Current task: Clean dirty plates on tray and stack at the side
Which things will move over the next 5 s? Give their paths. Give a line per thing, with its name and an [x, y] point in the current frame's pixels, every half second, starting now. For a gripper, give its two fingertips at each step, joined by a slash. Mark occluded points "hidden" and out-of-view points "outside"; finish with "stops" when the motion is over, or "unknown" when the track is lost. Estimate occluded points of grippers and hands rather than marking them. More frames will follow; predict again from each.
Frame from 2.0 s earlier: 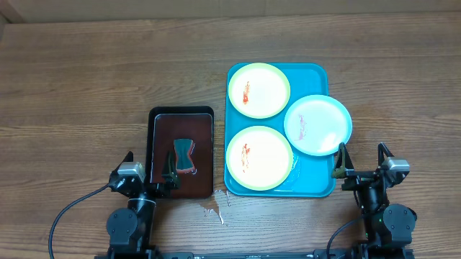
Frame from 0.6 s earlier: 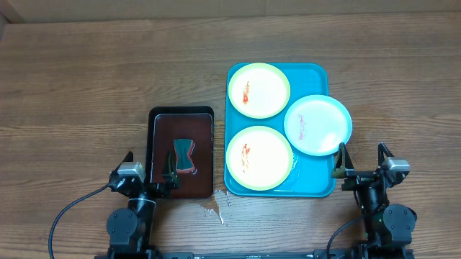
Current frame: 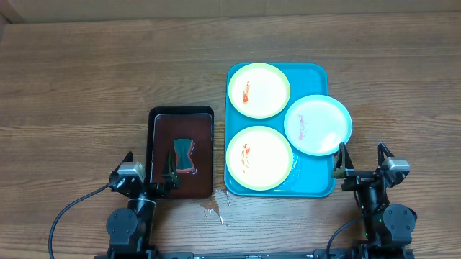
green and red sponge: [184, 156] [184, 156] [184, 156] [184, 156] [184, 156] [184, 156] [185, 157] [184, 155] [183, 153] [211, 134] [233, 131]
robot's left gripper: [131, 155]/[167, 151] [131, 155]/[167, 151] [130, 154]/[166, 151] [129, 141]/[168, 146] [135, 114]/[175, 115] [161, 139]/[187, 132] [176, 163]/[194, 159] [185, 162]/[185, 162] [182, 153]/[182, 153] [195, 135]/[195, 135] [249, 142]/[249, 142]
robot's right gripper: [342, 144]/[379, 145] [342, 144]/[378, 145] [342, 144]/[378, 144] [333, 147]/[369, 138] [334, 94]/[370, 96] [294, 139]/[322, 143] [294, 147]/[325, 152] [293, 153]/[319, 158] [285, 155]/[295, 156] [288, 154]/[288, 154] [288, 154]/[289, 154]

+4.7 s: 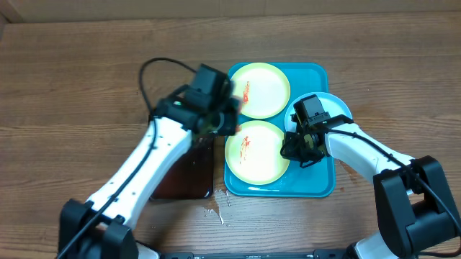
green and red sponge: [230, 122] [234, 137] [248, 142] [265, 139] [247, 142] [240, 147] [239, 151] [238, 155] [259, 151] [263, 153] [247, 148]
robot's left gripper: [231, 121]/[231, 121] [241, 150]/[241, 150] [240, 144]/[240, 144] [265, 144]/[265, 144] [232, 147]/[232, 147] [249, 151]/[249, 151] [256, 161]/[256, 161] [230, 157]/[230, 157] [257, 143]/[257, 143] [266, 166]/[266, 166] [235, 149]/[235, 149]

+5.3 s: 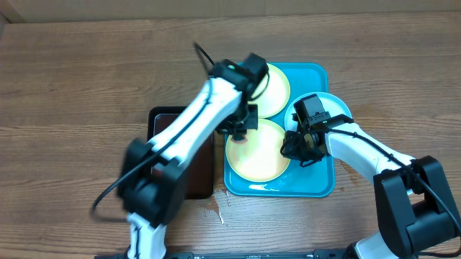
green and red sponge: [240, 132] [186, 132] [182, 157] stops
yellow plate: [258, 150] [258, 150] [258, 150] [235, 140] [206, 129] [198, 138] [195, 132] [194, 132] [193, 131] [193, 131] [196, 123]
robot's left gripper: [238, 134]/[238, 134] [169, 122]/[170, 122] [176, 163]/[183, 161] [145, 138]/[174, 125] [104, 120]/[139, 97] stops
robot's right gripper: [289, 153]/[290, 153] [289, 153]/[289, 153] [290, 153]/[290, 153] [302, 138]/[302, 138] [244, 118]/[244, 118] [230, 126]/[230, 126] [227, 125]/[227, 125] [222, 128]/[222, 128] [221, 129]/[221, 129] [221, 129]/[221, 129] [231, 119]/[231, 119]

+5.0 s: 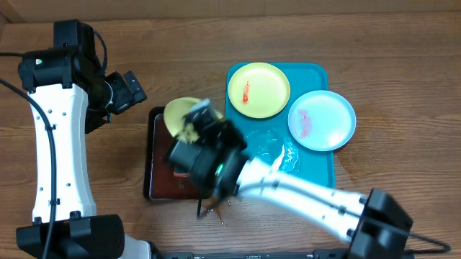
yellow plate: [196, 123] [315, 71] [412, 85] [387, 128] stops
light blue plate: [322, 120] [322, 120] [322, 120] [322, 120] [322, 120] [321, 119] [305, 124] [274, 139] [269, 153] stops
robot's left gripper: [104, 122]/[140, 100] [105, 122]/[140, 100] [105, 122]/[140, 100] [105, 122]/[140, 100] [105, 122]/[140, 100] [105, 122]/[140, 100] [105, 122]/[140, 100] [106, 121]/[141, 99] [136, 119]/[163, 107] [168, 145]/[188, 140] [179, 166]/[186, 165]
robot's right gripper: [231, 119]/[231, 119] [318, 72]/[318, 72] [441, 127]/[442, 127] [392, 149]/[400, 160] [369, 107]/[384, 119] [348, 123]/[350, 124] [352, 128]/[352, 128] [302, 148]/[302, 148] [296, 154]/[309, 154] [299, 150]/[312, 150] [299, 150]/[313, 151]

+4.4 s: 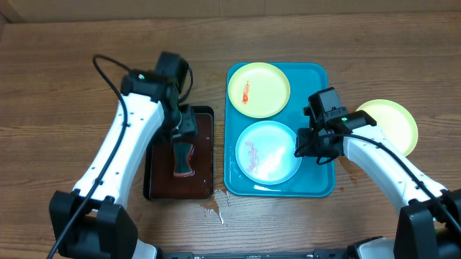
green and red sponge: [184, 160] [183, 153] [182, 147] [181, 141] [180, 143] [177, 136] [186, 122] [205, 128] [225, 141] [241, 150] [259, 163]
robot's left gripper: [164, 139]/[188, 133] [176, 164]/[189, 161] [180, 165]/[180, 165] [179, 138]/[179, 138] [178, 140]/[178, 140] [174, 135]/[174, 135] [182, 120]/[182, 120] [261, 119]/[262, 119] [262, 151]/[262, 151] [239, 151]/[239, 151] [262, 165]/[262, 165]
robot's right gripper: [298, 148]/[311, 149] [299, 150]/[313, 150] [306, 147]/[320, 149] [308, 143]/[321, 145] [300, 144]/[313, 146] [296, 148]/[306, 149] [298, 154]/[298, 154] stops

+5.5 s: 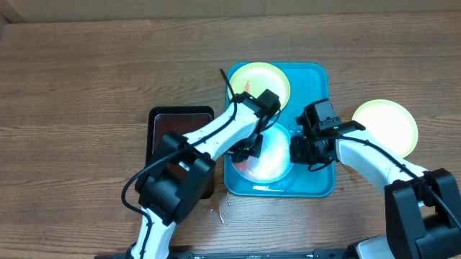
green and red sponge: [242, 157] [244, 158] [246, 159] [251, 166] [257, 172] [262, 170] [260, 157] [258, 144] [253, 144] [247, 154] [239, 154]
robot's left gripper: [236, 153]/[237, 153] [243, 148]/[243, 148] [247, 160]/[247, 160] [252, 172]/[252, 172] [259, 180]/[259, 180] [255, 173]/[255, 173] [233, 153]/[233, 153] [247, 139]/[247, 139] [264, 145]/[264, 145] [264, 159]/[265, 159] [233, 157]/[233, 157]

